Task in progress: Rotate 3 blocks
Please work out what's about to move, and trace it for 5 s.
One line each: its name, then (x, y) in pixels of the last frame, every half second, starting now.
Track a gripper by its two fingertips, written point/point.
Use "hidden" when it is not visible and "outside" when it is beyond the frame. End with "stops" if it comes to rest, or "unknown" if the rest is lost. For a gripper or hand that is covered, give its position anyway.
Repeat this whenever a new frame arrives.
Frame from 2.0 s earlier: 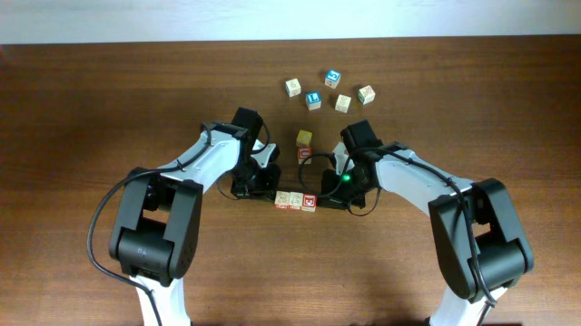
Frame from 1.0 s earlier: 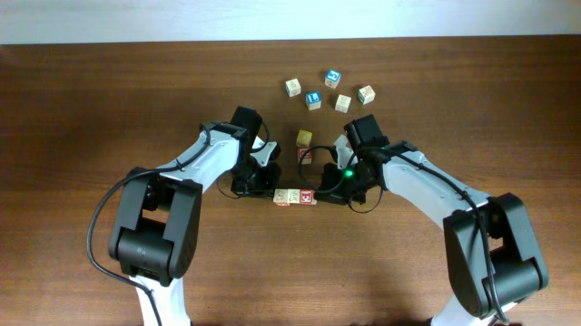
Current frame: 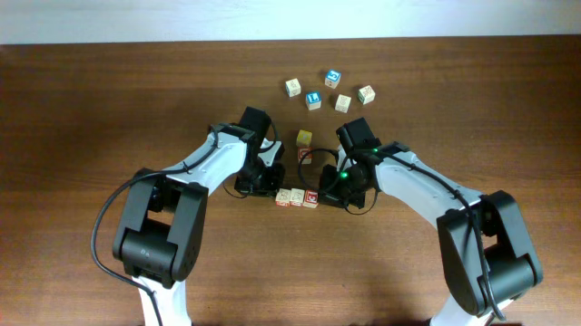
robot's right gripper: (319, 200)/(319, 200) (315, 186)/(323, 189) (301, 183)/(306, 183) (299, 186)/(304, 186) (299, 188)/(302, 188) (298, 189)/(301, 189) (292, 189)/(302, 189) (313, 188)/(320, 189) (312, 192)/(315, 193) (313, 195)/(315, 195) (309, 197)/(318, 198)

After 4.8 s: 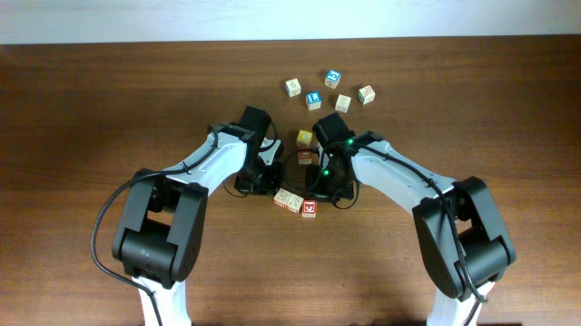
robot's right gripper: (310, 197)/(313, 197) (319, 207)/(326, 208) (314, 215)/(319, 216) (313, 210)/(318, 210) (311, 201)/(323, 202) (324, 203)/(324, 203) (305, 211)/(305, 211) (305, 209)/(305, 209) (331, 187)/(332, 188) (319, 197)/(319, 197) (315, 202)/(315, 202)

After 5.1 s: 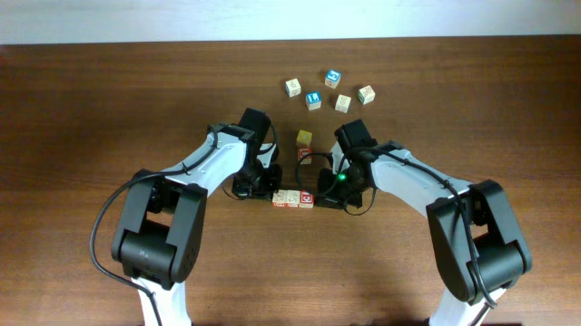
cream picture block: (293, 198) (293, 198) (294, 199) (294, 201) (293, 201) (294, 200) (292, 200) (289, 198) (285, 198) stops
red-topped letter block: (307, 199) (307, 199) (308, 200) (307, 202) (307, 202) (307, 202) (306, 201) (303, 199) (298, 199) (293, 199) (288, 201)
robot's right gripper: (315, 202)/(315, 202) (314, 202)/(314, 202) (314, 203)/(315, 203) (314, 203)/(314, 203) (314, 203)/(314, 203) (314, 203)/(314, 203) (313, 203)/(313, 203) (311, 200)/(311, 200) (303, 204)/(303, 204) (298, 199)/(298, 199) (287, 191)/(287, 191)

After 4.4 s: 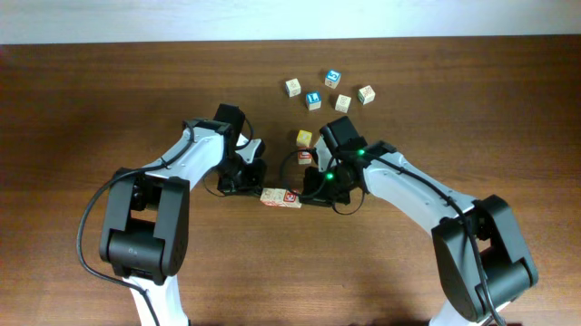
cream block with red side: (269, 197) (273, 195) (278, 194) stops
red-topped letter block: (293, 199) (288, 201) (283, 202) stops
robot's left gripper: (263, 193)/(263, 193) (263, 194)/(263, 194) (273, 196)/(273, 196) (237, 176)/(237, 176) (206, 126)/(206, 126) (156, 174)/(164, 171) (134, 212)/(182, 191) stops
robot's right gripper: (299, 200)/(299, 200) (288, 191)/(288, 191) (280, 194)/(281, 194) (279, 189)/(280, 189) (314, 141)/(339, 138) (374, 163)/(414, 158) (362, 184)/(410, 178) (359, 177)/(408, 171) (394, 174)/(442, 166) (401, 203)/(447, 197) (401, 203)/(447, 197)

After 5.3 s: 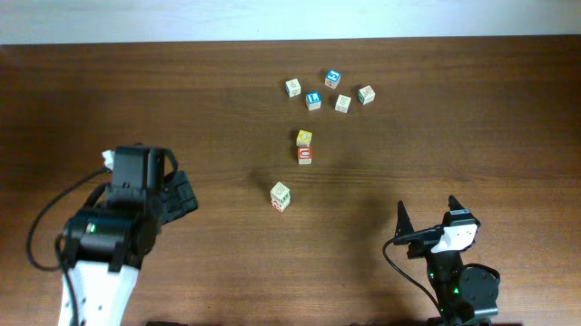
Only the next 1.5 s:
robot's left gripper: (129, 212)/(178, 190) (141, 192)/(194, 194) (144, 206)/(194, 207) (144, 206)/(194, 207)

